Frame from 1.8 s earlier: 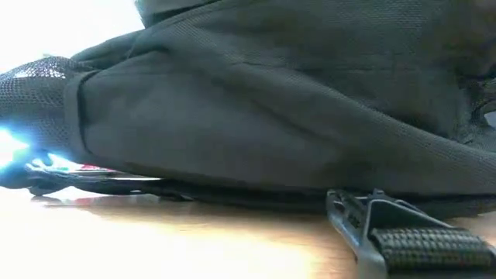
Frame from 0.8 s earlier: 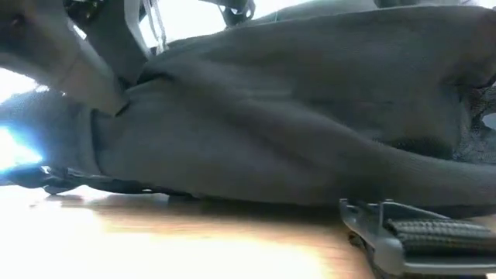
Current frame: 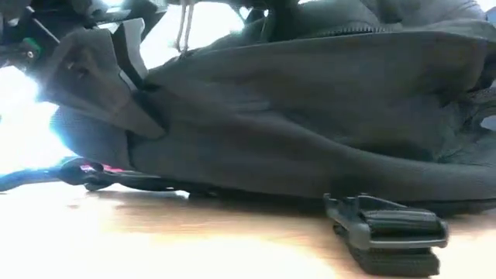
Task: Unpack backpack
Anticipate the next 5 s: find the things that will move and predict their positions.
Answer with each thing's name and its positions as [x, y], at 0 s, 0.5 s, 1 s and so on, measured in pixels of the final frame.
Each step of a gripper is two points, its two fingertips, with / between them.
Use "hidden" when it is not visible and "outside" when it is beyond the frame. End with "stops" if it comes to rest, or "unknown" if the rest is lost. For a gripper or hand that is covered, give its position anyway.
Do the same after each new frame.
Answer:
black backpack: [267, 110] [242, 120] [220, 128] [216, 131] [211, 134] [211, 134] [214, 132] stops
left gripper: [161, 136]/[164, 118] [139, 139]/[145, 126] [124, 142]/[133, 134] [142, 145]/[150, 136] [159, 148]/[166, 139] [163, 151]/[169, 141] [158, 154]/[164, 145] [146, 158]/[152, 149] [146, 110]/[166, 99] outside [333, 67]/[342, 59]
right gripper: [174, 2]/[184, 1] [236, 23]/[245, 24] [284, 45]/[291, 50] [270, 77]/[280, 90] [257, 108]/[269, 130] [289, 111]/[301, 132] [353, 96]/[362, 108] [406, 81]/[413, 87] [405, 75]/[411, 82] [401, 71]/[408, 78] [399, 69]/[406, 77]

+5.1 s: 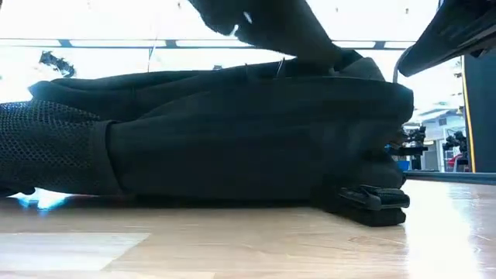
black backpack: [215, 132] [213, 138] [163, 138] [163, 110] [179, 117] [164, 128] [193, 129] [237, 129] [272, 128] [277, 128] [279, 128]
left gripper: [333, 67]/[342, 59] [335, 87]/[345, 81] [190, 89]/[200, 85] [213, 48]/[225, 45] outside [191, 118]/[212, 98] [189, 99]/[205, 78] [186, 75]/[195, 54] [195, 57]/[198, 34] [247, 59]/[247, 31] [296, 78]/[302, 66]
right gripper: [398, 69]/[405, 77] [390, 66]/[398, 74] [390, 68]/[398, 76] [366, 59]/[372, 67] [370, 54]/[376, 62] [367, 53]/[373, 62] [365, 39]/[371, 48] [363, 22]/[369, 30] [357, 10]/[363, 18] [333, 15]/[339, 25] [315, 19]/[322, 29]

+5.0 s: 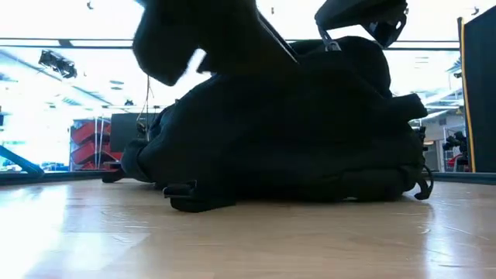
black backpack: [279, 128] [273, 128] [236, 101] [213, 101] [190, 102] [170, 103] [161, 108] [154, 115] [159, 129] [163, 143] [165, 138]
left gripper: [296, 78]/[302, 66] [263, 79]/[271, 68] [141, 37]/[151, 25] [115, 44]/[125, 32] [89, 52]/[99, 39] [73, 54]/[84, 42] [111, 38]/[127, 25] [189, 42]/[202, 27] [187, 99]/[200, 87] [186, 155]/[197, 147] [202, 138]/[212, 130]
right gripper: [315, 19]/[322, 29] [308, 9]/[313, 20] [350, 33]/[356, 41] [334, 67]/[339, 74] [318, 102]/[322, 108] [296, 120]/[300, 125] [259, 83]/[265, 90] [248, 79]/[254, 87] [247, 69]/[253, 81] [246, 60]/[253, 74] [244, 104]/[250, 115]

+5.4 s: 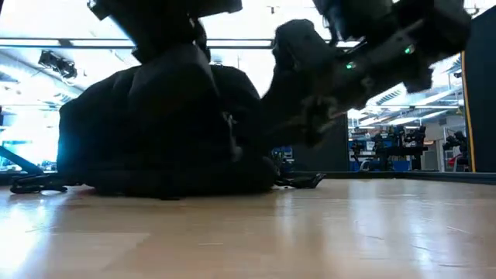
black backpack: [167, 133] [160, 133] [153, 133] [147, 133] [147, 133] [147, 133] [147, 133] [147, 133] [147, 146] [150, 150] [165, 139]
left gripper: [215, 124]/[225, 116] [175, 107]/[185, 99] [135, 91]/[145, 82] [99, 78]/[111, 68] [84, 82]/[103, 69] [68, 85]/[95, 70] [74, 88]/[113, 65] [104, 85]/[144, 64] [124, 139]/[151, 122] [130, 147]/[151, 133] [155, 124]/[169, 114]
right gripper: [242, 139]/[248, 147] [260, 125]/[265, 132] [278, 111]/[283, 116] [289, 100]/[293, 105] [268, 103]/[273, 112] [246, 106]/[253, 118] [235, 105]/[243, 121] [234, 104]/[243, 121] [235, 100]/[242, 119] [237, 90]/[241, 115] [206, 118]/[228, 137]

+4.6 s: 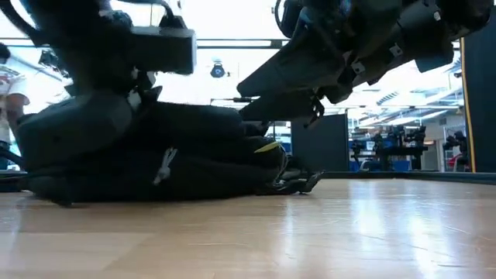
black backpack: [151, 150] [169, 136] [174, 132] [158, 129] [133, 112] [108, 102] [106, 107] stops
left gripper: [132, 149]/[151, 136] [161, 118]/[174, 109] [184, 102]/[195, 95] [144, 98]/[157, 89] outside outside outside outside outside outside outside
right gripper: [238, 88]/[240, 115] [198, 126]/[225, 143] [192, 120]/[217, 133] [223, 122]/[235, 131] [265, 112]/[272, 118] [294, 81]/[298, 87] [322, 78]/[325, 83] [302, 82]/[306, 88] [250, 91]/[255, 99] [251, 86]/[257, 95] [262, 81]/[268, 92]

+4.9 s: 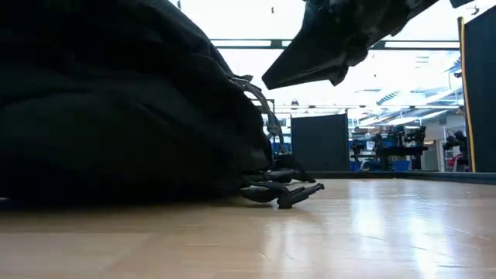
right gripper: [262, 78]/[268, 89] [263, 93]/[269, 103] [264, 108]/[270, 117] [262, 107]/[268, 118] [258, 88]/[265, 110] [252, 85]/[262, 107] [254, 95]/[263, 108] [265, 113]/[270, 120] [277, 124]/[284, 131] [252, 127]/[265, 135] [247, 131]/[260, 140]

